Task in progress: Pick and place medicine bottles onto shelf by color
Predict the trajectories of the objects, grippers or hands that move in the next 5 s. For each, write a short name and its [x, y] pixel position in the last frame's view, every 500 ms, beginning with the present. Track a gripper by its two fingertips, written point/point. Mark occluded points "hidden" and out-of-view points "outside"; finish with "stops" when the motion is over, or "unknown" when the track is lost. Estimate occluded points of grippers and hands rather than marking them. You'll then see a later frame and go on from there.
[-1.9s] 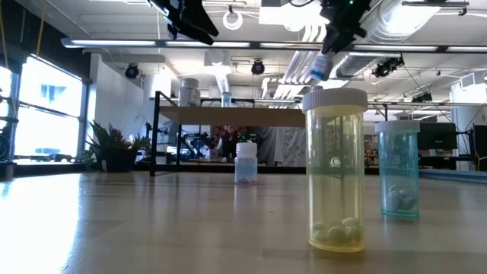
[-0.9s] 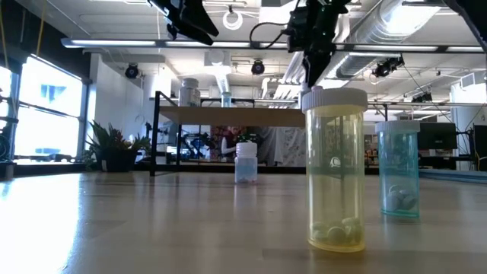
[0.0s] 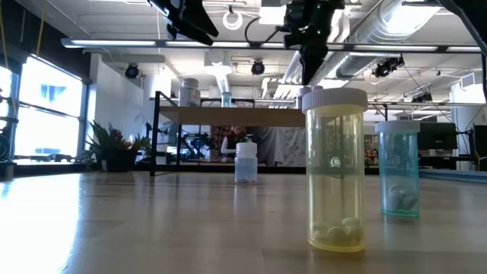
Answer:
yellow pill bottle: [336, 170] [336, 170] [336, 170] [336, 170] [336, 170] [336, 170] [336, 170] [336, 170] [334, 168] [334, 93] [302, 77]
robot's left gripper: [213, 44]/[218, 36] [214, 43]/[219, 31] [222, 35]/[224, 19] [248, 29]/[242, 2] [280, 14]/outside [323, 57]/[323, 5] [339, 111]/[342, 71] [355, 134]/[369, 108] [352, 136]/[355, 126] [344, 78]/[349, 62] [306, 50]/[310, 43]
robot's right gripper: [304, 85]/[303, 85] [294, 50]/[300, 54] [302, 28]/[311, 34] [298, 18]/[307, 26] [293, 14]/[302, 23] [293, 15]/[302, 23] [293, 15]/[302, 23] [293, 15]/[303, 24] [293, 15]/[303, 24] [302, 2]/[311, 12] outside/[317, 4]

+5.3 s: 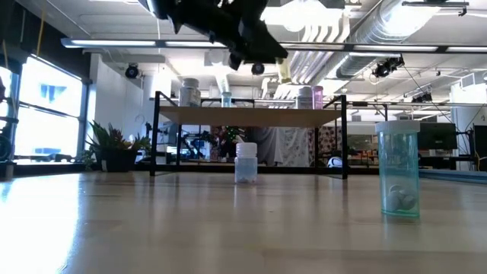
yellow pill bottle: [282, 68] [261, 83] [255, 90] [254, 94] stops
robot's left gripper: [284, 60]/[288, 56] [263, 68]/[266, 66] [256, 82]/[260, 80] [255, 89]/[257, 88] [254, 93]/[258, 91] [252, 90]/[259, 87] [237, 61]/[243, 56] [224, 43]/[229, 32] [222, 56]/[228, 40] [218, 36]/[223, 13] [210, 23]/outside
robot's right gripper: outside outside outside/[312, 5] [298, 1]/[312, 6] [297, 1]/[312, 6] outside/[311, 3] [315, 25]/[327, 29] [360, 31]/[369, 46] [456, 27]/[449, 54] outside outside

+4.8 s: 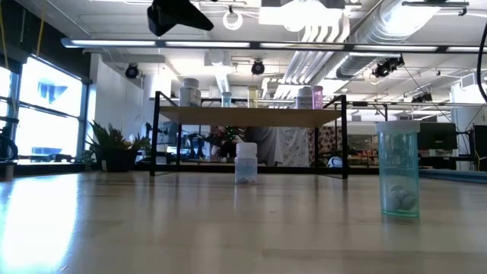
light red pill bottle: hidden hidden hidden hidden [379, 56] [298, 46] [294, 46] [291, 73] [290, 91] [292, 96] [292, 97]
robot's left gripper: [213, 28]/[219, 2] [206, 15]/outside [206, 16]/outside [204, 37]/[211, 14] [211, 51]/[216, 36] [211, 61]/[217, 51] [211, 64]/[215, 56] [208, 69]/[213, 62] stops
robot's right gripper: outside outside outside outside [379, 42]/[372, 52] [296, 38]/[298, 43] [290, 41]/[294, 44] [286, 68]/[290, 71] [286, 87]/[290, 89] [288, 91]/[292, 93] [287, 91]/[292, 94]

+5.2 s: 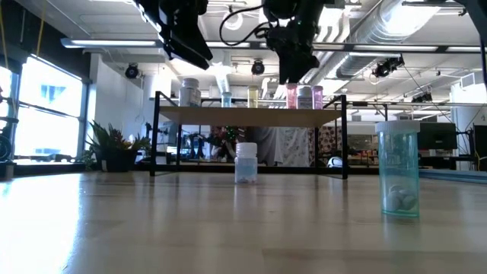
small clear bottle with white cap: [246, 163] [246, 163] [246, 163] [246, 163] [246, 163] [246, 163] [246, 157] [237, 128] [214, 75] [195, 59] [189, 73]
robot's left gripper: [208, 68]/[211, 60] [208, 67]/[212, 57] [218, 71]/[221, 57] [232, 100]/[236, 92] [244, 144]/[252, 143] [250, 150]/[259, 149] [249, 152]/[253, 153] [242, 115]/[245, 112] [217, 57]/[221, 53] [192, 47]/[197, 47] [184, 67]/[189, 65]
robot's right gripper: [282, 85]/[289, 89] [275, 56]/[282, 61] [280, 23]/[287, 29] [286, 27]/[293, 32] stops

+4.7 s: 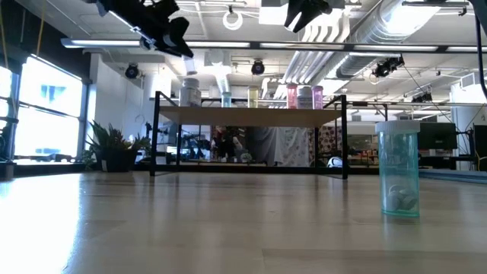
small clear bottle with white cap: [189, 63] [189, 80] hidden hidden hidden hidden hidden hidden hidden hidden hidden
robot's left gripper: [187, 56]/[193, 56] [187, 73]/[192, 72] [193, 89]/[197, 87] [191, 98]/[196, 96] [189, 99]/[197, 96] [187, 77]/[194, 74] [182, 58]/[186, 51] [169, 50]/[173, 35] [147, 49]/[150, 28] [118, 35]/[117, 7] [102, 26]/outside
robot's right gripper: [286, 27]/[294, 33] [285, 27]/[293, 33] [285, 27]/[293, 33] [285, 27]/[293, 33] [284, 27]/[293, 33] [287, 23]/[295, 30] [293, 33]/[300, 40] [308, 53]/[311, 64] [362, 41]/[345, 62] [434, 60]/[387, 84] [422, 107]/[377, 120]

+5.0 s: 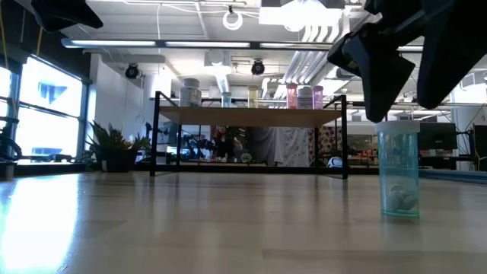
teal pill bottle: [399, 169] [399, 169] [396, 167] [406, 167] [413, 168] [405, 172] [368, 188] [367, 189] [366, 189] [367, 189] [361, 188]
robot's left gripper: [102, 26]/outside [102, 39]/[98, 9] [102, 41]/[98, 13] stops
robot's right gripper: [422, 107]/[377, 120] [419, 124]/[375, 133] [398, 126]/[375, 131] [414, 123]/[384, 132] [422, 124]/[390, 133] [415, 124]/[393, 131] [356, 93]/[349, 99] [374, 98]/[342, 109] [390, 145]/[348, 142] [394, 190]/[349, 183] [378, 199]/[359, 196]

